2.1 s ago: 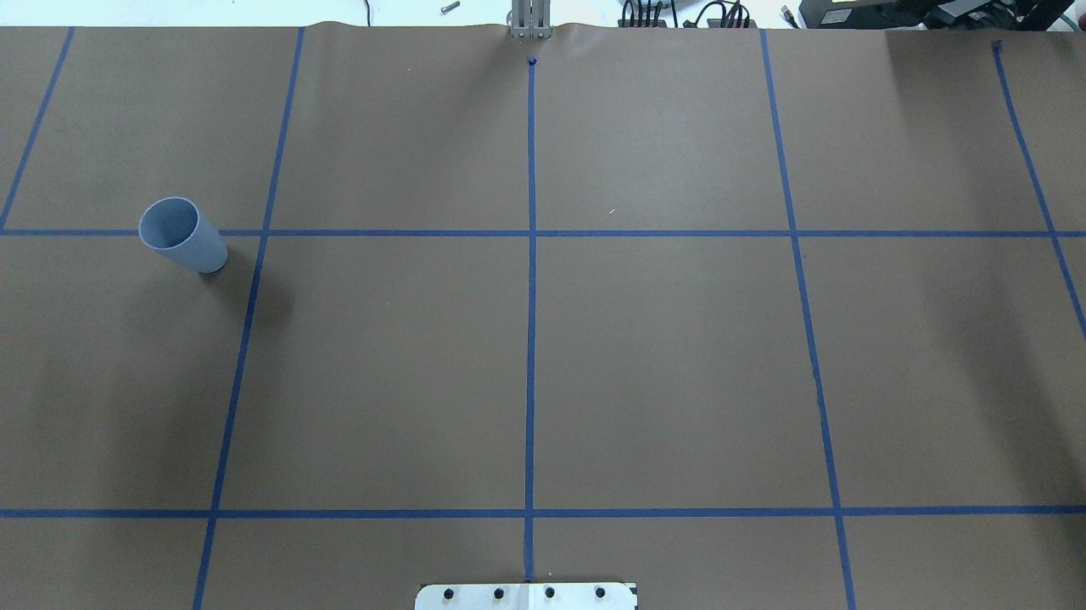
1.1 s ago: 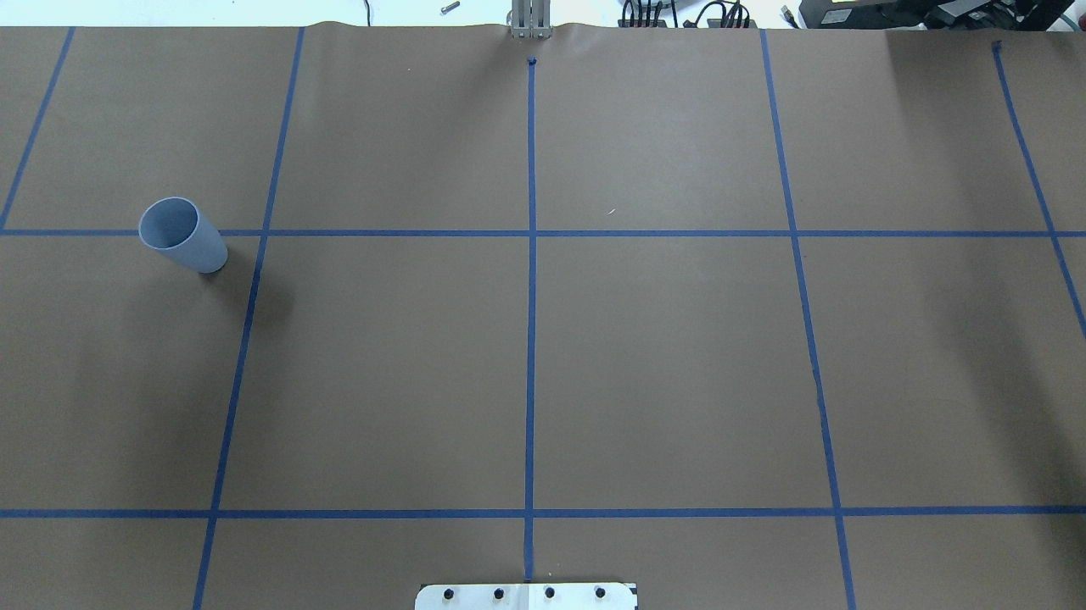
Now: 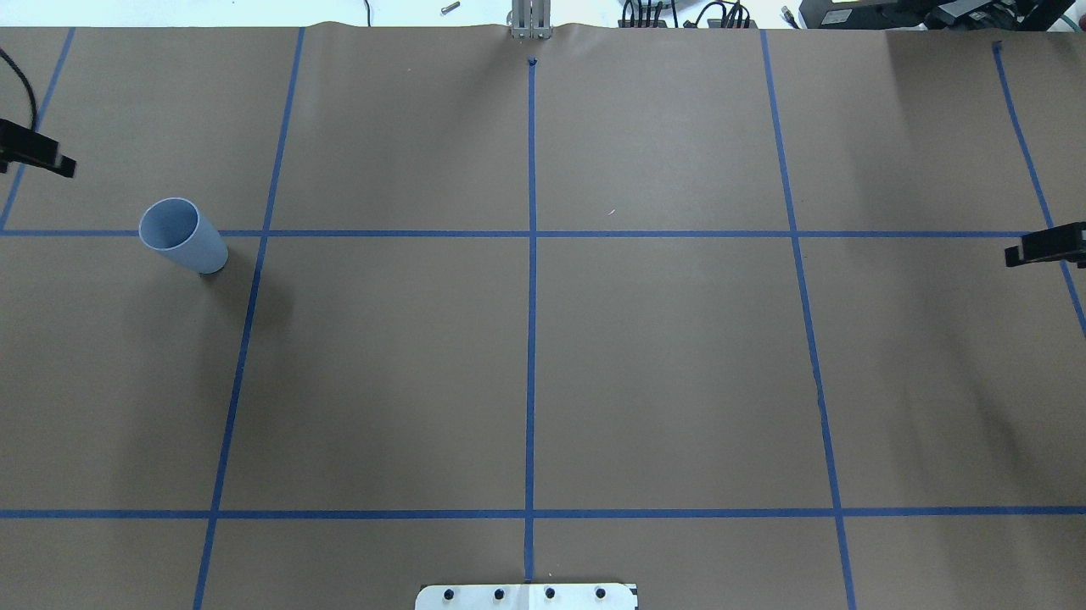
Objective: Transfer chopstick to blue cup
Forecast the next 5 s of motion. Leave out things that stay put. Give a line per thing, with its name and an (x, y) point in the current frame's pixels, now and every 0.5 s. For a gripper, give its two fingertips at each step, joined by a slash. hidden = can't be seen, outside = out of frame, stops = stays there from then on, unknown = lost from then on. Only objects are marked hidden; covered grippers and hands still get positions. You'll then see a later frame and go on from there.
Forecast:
blue cup: (182, 236) (182, 236) (194, 240) (209, 244) (295, 218) (434, 281) (473, 304) (512, 327) (528, 336) stops
robot's left gripper: (3, 163)/(65, 169) (103, 225)/(165, 228) (132, 246)/(176, 249) (185, 245)/(188, 245) (265, 216)/(268, 216) (420, 294)/(423, 294) (501, 337)/(504, 337) (499, 344)/(518, 342) (414, 269)/(484, 263) (170, 157)/(236, 168) outside/(3, 159)
robot's right gripper: (1021, 256)/outside (956, 258)/(1027, 261) (949, 259)/(1019, 261) (947, 259)/(1018, 261) (947, 259)/(1017, 260) (947, 259)/(1017, 260) (946, 260)/(1017, 261) (946, 260)/(1016, 261) (979, 243)/(1050, 243) outside outside

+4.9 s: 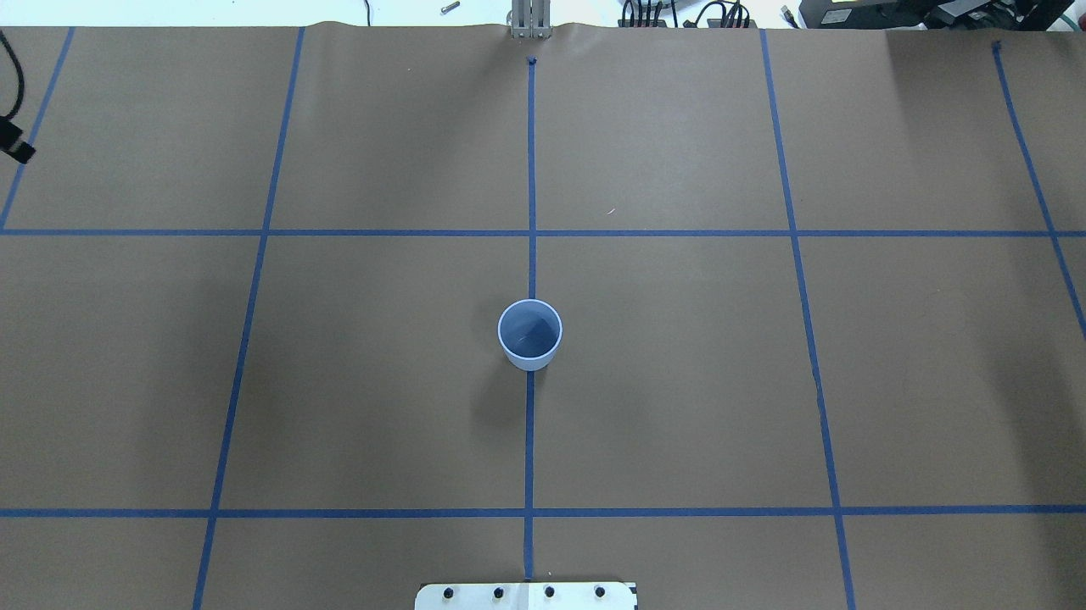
robot's left gripper: outside/(27, 158) outside stops

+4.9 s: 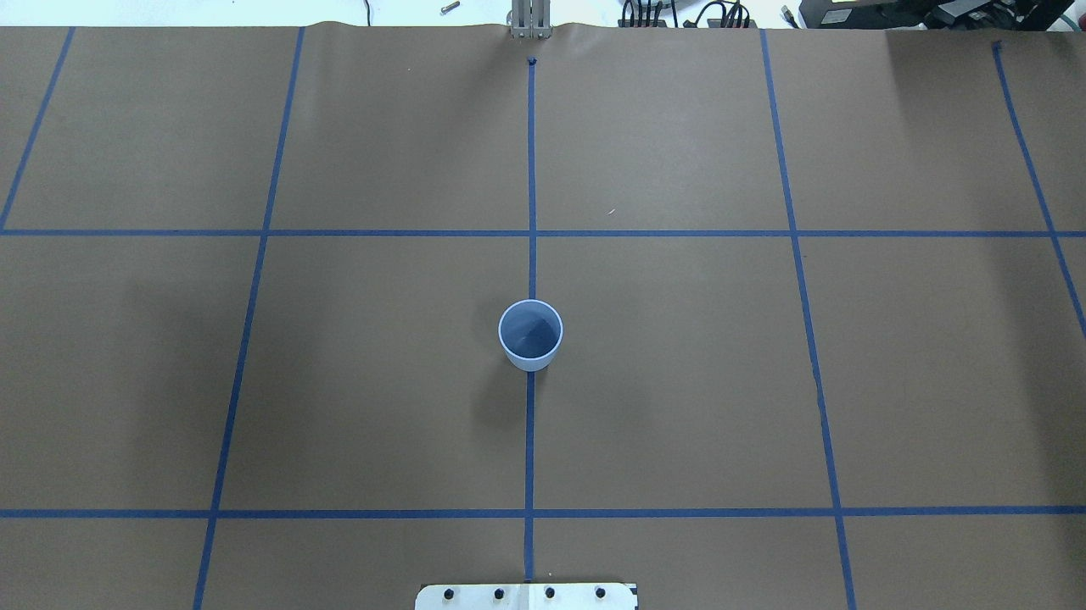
pink chopstick: hidden hidden (923, 124) (797, 145) (621, 219) (574, 274) (560, 294) (556, 302) stops
robot's right gripper: outside outside outside (861, 48)/(867, 51) (668, 142)/(674, 146) (597, 211)/(604, 214) (576, 257)/(582, 259) (554, 233)/(599, 249) (670, 111)/(757, 129) (979, 71)/(1065, 66) outside

